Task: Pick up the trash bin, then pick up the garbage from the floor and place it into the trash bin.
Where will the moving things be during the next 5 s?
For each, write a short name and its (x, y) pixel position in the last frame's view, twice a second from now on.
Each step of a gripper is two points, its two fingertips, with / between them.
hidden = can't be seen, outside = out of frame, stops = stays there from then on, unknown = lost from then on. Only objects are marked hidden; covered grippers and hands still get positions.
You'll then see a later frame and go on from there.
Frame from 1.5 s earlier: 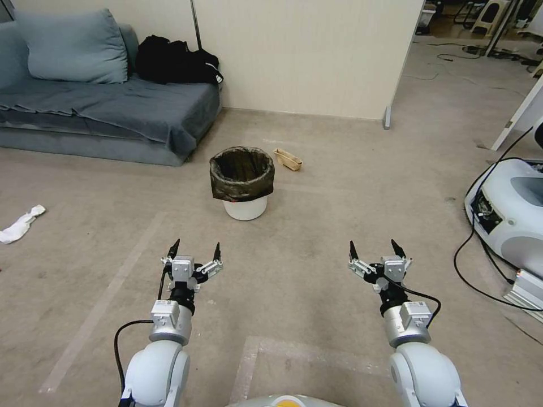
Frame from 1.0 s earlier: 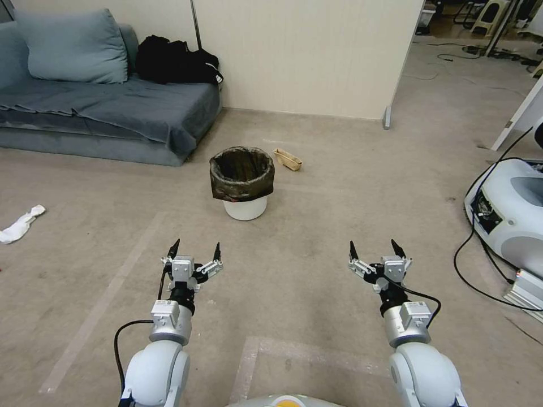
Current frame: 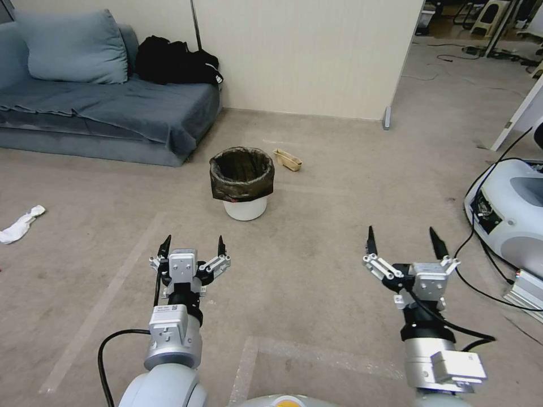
white trash bin with black liner: (243, 182) (242, 192) (240, 202) (237, 217) (234, 235) stops
brown paper bag: (288, 159) (289, 166) (289, 173) (290, 184) (290, 196) stops
crumpled white tissue: (19, 226) (12, 235) (5, 244) hidden hidden hidden hidden hidden hidden hidden hidden
robot's left gripper: (170, 238)/(219, 236) (169, 237)/(218, 235) (171, 237)/(220, 235) (173, 238)/(221, 236) (173, 239)/(221, 236) (168, 232)/(217, 229) (181, 216)/(219, 209) (181, 212)/(214, 202) (169, 217)/(201, 206) (176, 229)/(206, 219) (186, 234)/(211, 226)
robot's right gripper: (431, 229)/(373, 228) (422, 231)/(366, 230) (422, 230)/(365, 230) (419, 231)/(363, 231) (415, 231)/(359, 232) (409, 230)/(354, 233) (409, 230)/(353, 233) (415, 227)/(360, 230) stops

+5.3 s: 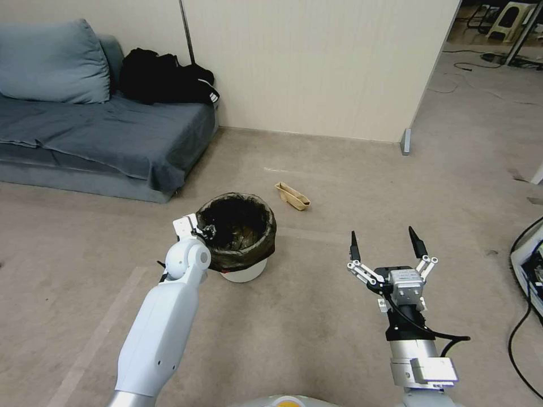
white trash bin with black liner: (236, 237) (238, 237) (238, 237) (240, 230) (228, 237) (214, 245) stops
brown paper bag: (293, 197) (294, 197) (294, 196) (291, 196) (290, 196) (290, 196) (290, 202) (291, 216) (292, 228) (292, 232) (293, 236)
robot's left gripper: (195, 238)/(212, 232) (204, 241)/(207, 240) (203, 240)/(206, 239) (198, 227)/(199, 227) (179, 232)/(179, 232) (154, 239)/(155, 239) stops
robot's right gripper: (409, 229)/(354, 234) (405, 228)/(350, 234) (398, 222)/(343, 235) (417, 221)/(358, 228) (411, 222)/(353, 230) (408, 225)/(352, 232) (406, 226)/(351, 232) (405, 226)/(350, 232) (405, 226)/(350, 232) (404, 227)/(350, 232) (405, 201)/(357, 204)

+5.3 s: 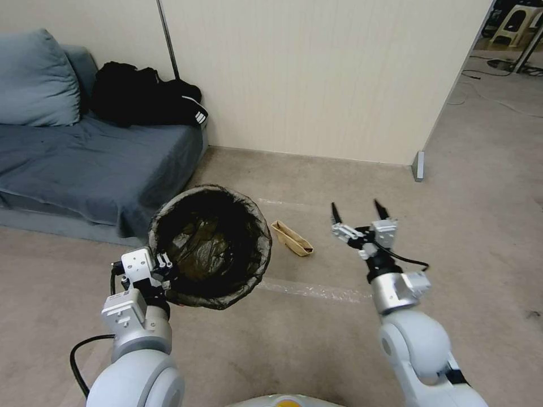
white trash bin with black liner: (210, 247) (211, 249) (211, 250) (212, 253) (213, 254) (213, 256) (214, 258) (214, 259) (217, 259) (220, 259) (222, 259)
brown paper bag: (293, 238) (293, 238) (293, 238) (293, 238) (293, 238) (293, 238) (294, 235) (299, 231) (293, 203) (284, 169) (272, 166)
robot's left gripper: (154, 241)/(154, 241) (155, 241)/(155, 241) (156, 243)/(156, 243) (157, 244)/(157, 244) (157, 246)/(157, 246) (158, 248)/(158, 248) (159, 250)/(159, 250) (159, 251)/(160, 251) (161, 250)/(161, 250) (168, 250)/(168, 250) (171, 248)/(172, 248)
robot's right gripper: (375, 201)/(334, 204) (315, 221)/(284, 229) (297, 237)/(271, 249) (297, 228)/(273, 240) (311, 232)/(287, 242) (315, 240)/(293, 249) (315, 242)/(304, 246) (308, 241)/(307, 241) (308, 234)/(308, 234) (308, 191)/(308, 191) (272, 214)/(272, 214)

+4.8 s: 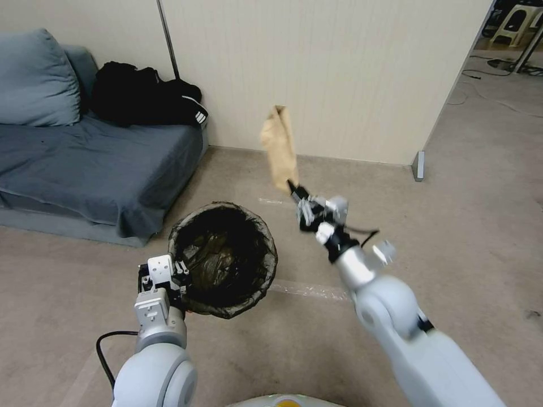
brown paper bag: (279, 148) (261, 192) (242, 235) (234, 255) (229, 267) (228, 267) (227, 266) (227, 268) stops
crumpled white tissue: hidden hidden hidden hidden hidden hidden hidden hidden hidden (16, 270) (86, 230)
robot's right gripper: (295, 179)/(294, 179) (257, 252)/(257, 253) (258, 269)/(258, 269) (257, 270)/(247, 276) (265, 264)/(236, 283) (277, 231)/(237, 254) (376, 229)/(328, 234) (380, 246)/(334, 248) (372, 243)/(326, 245) (372, 241)/(326, 242) (373, 239)/(327, 240)

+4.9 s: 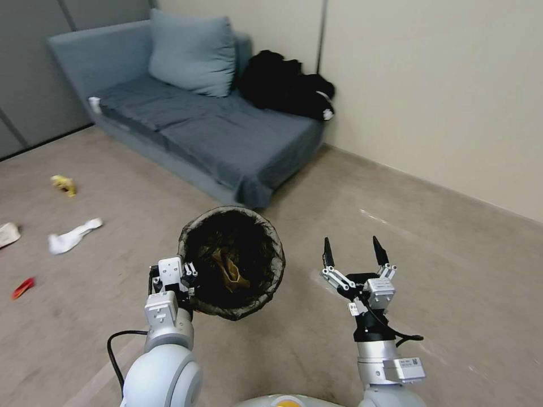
crumpled white tissue: (73, 237) (138, 206) (200, 190) (260, 179) (301, 178) (309, 182) (311, 191) (312, 201) (314, 219) (319, 245) (321, 263)

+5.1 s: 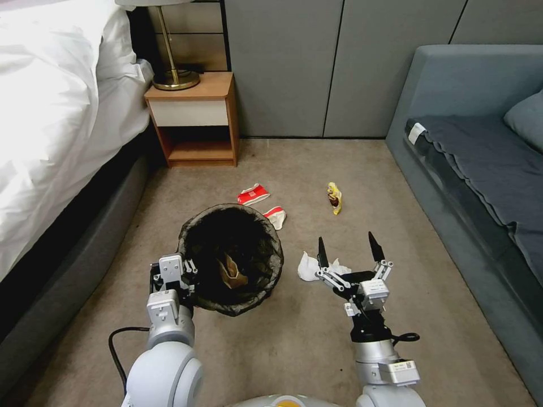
crumpled white tissue: (322, 266) (322, 266) (322, 266) (322, 266) (322, 266) (322, 266) (325, 265) (327, 264) (326, 262) (323, 238) (318, 180)
robot's right gripper: (369, 234)/(321, 240) (370, 233)/(322, 239) (373, 218)/(333, 227) (340, 232)/(308, 238) (325, 254)/(297, 258) (333, 262)/(307, 264) (342, 268)/(316, 270) (340, 268)/(327, 269) (331, 266)/(331, 266) (332, 249)/(332, 249) (331, 181)/(331, 181)

